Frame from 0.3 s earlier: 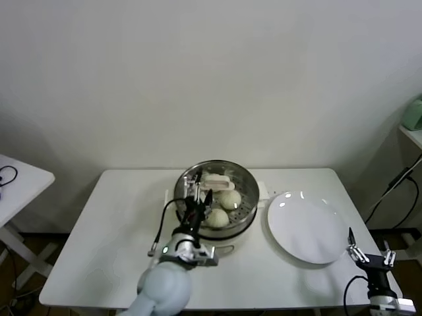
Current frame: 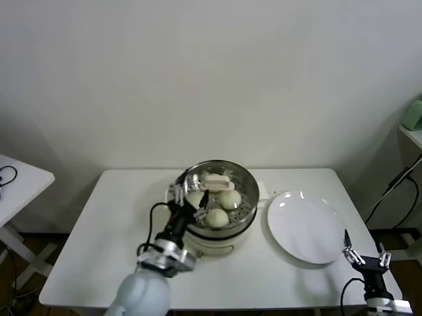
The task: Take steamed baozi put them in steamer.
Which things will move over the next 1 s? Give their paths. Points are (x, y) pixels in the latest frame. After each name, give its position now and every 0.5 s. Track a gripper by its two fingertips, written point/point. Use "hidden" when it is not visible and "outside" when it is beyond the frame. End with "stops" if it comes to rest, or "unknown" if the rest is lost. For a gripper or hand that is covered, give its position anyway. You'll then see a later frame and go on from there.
robot's left gripper: (185, 175)/(203, 195) (124, 192)/(153, 201) (99, 227)/(127, 230)
robot's right gripper: (367, 235)/(339, 232) (354, 240)/(327, 239) (347, 248)/(320, 248)

